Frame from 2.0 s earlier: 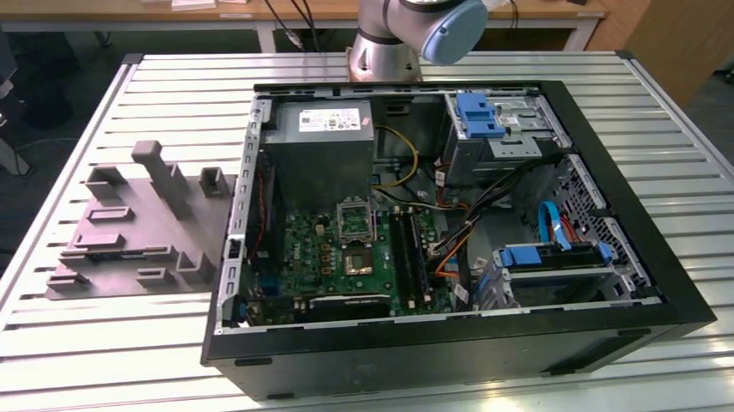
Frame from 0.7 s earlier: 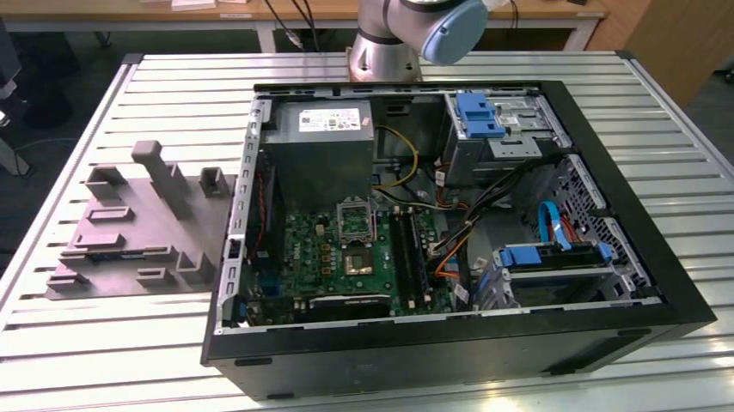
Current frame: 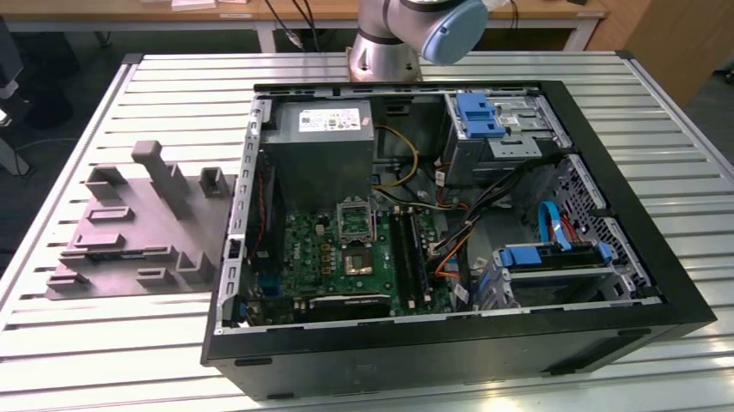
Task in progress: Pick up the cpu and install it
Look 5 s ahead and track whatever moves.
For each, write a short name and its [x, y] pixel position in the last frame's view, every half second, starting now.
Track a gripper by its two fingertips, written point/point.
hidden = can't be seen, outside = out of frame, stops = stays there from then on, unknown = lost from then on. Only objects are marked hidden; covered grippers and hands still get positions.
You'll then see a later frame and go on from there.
gripper: [24, 123]/outside [25, 123]/outside [26, 123]/outside [26, 123]/outside [27, 123]/outside [28, 123]/outside [31, 123]/outside [34, 123]/outside stops

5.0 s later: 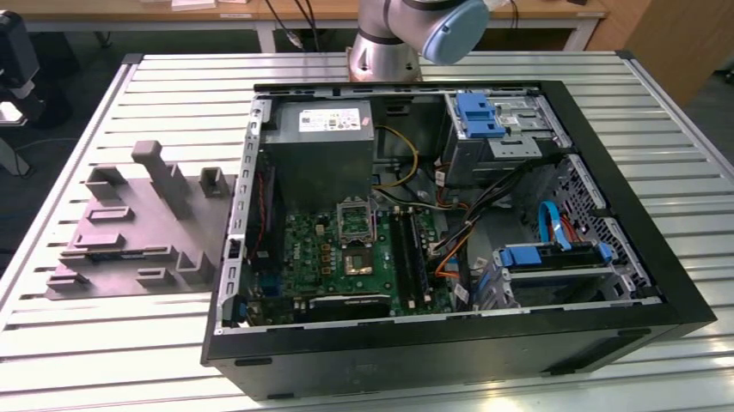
silver CPU chip: [7, 114] [13, 114] [17, 113] [20, 113] [23, 113] [27, 113] [30, 113] stops
gripper: [39, 122]/[2, 124] [40, 122]/[4, 124] [49, 122]/[13, 123] [51, 122]/[15, 123] [55, 122]/[19, 123] [58, 121]/[22, 123] [61, 121]/[25, 123] stops

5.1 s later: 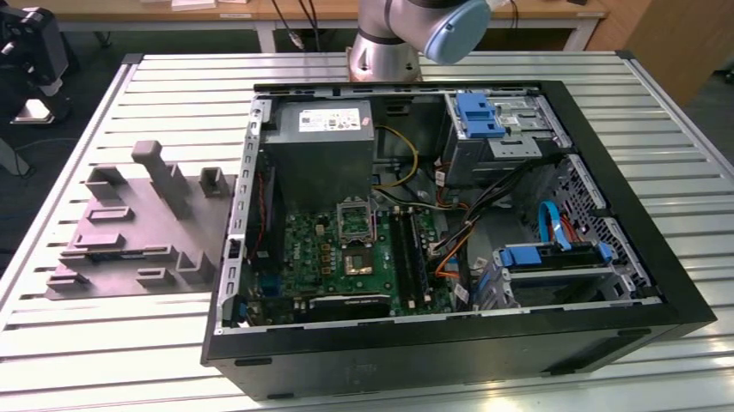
silver CPU chip: [33, 112] [36, 112] [39, 112] [42, 111] [44, 111] [45, 111] [47, 111] [48, 111] [50, 111] stops
gripper: [64, 120]/[28, 121] [64, 119]/[27, 120] [67, 119]/[30, 120] [70, 119]/[33, 120] [75, 118]/[38, 120] [75, 118]/[39, 120] [78, 118]/[41, 120] [78, 118]/[42, 120] stops

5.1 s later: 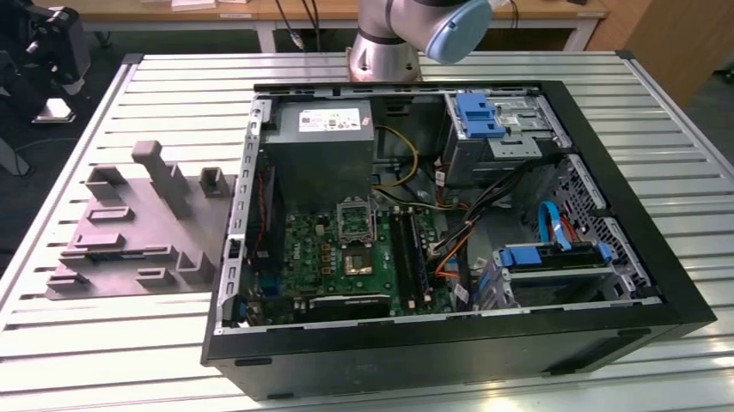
silver CPU chip: [55, 111] [58, 110] [61, 110] [59, 108] [58, 106] [58, 105] [59, 104] [60, 103] [61, 102] [65, 102] [67, 102]
gripper: [84, 118]/[48, 119] [90, 118]/[54, 119] [90, 118]/[54, 119] [89, 116]/[53, 118] [86, 112]/[49, 114] [84, 110]/[47, 111] [84, 110]/[47, 111] [85, 110]/[48, 111] [90, 109]/[53, 111] [94, 109]/[57, 111] [97, 109]/[60, 110]

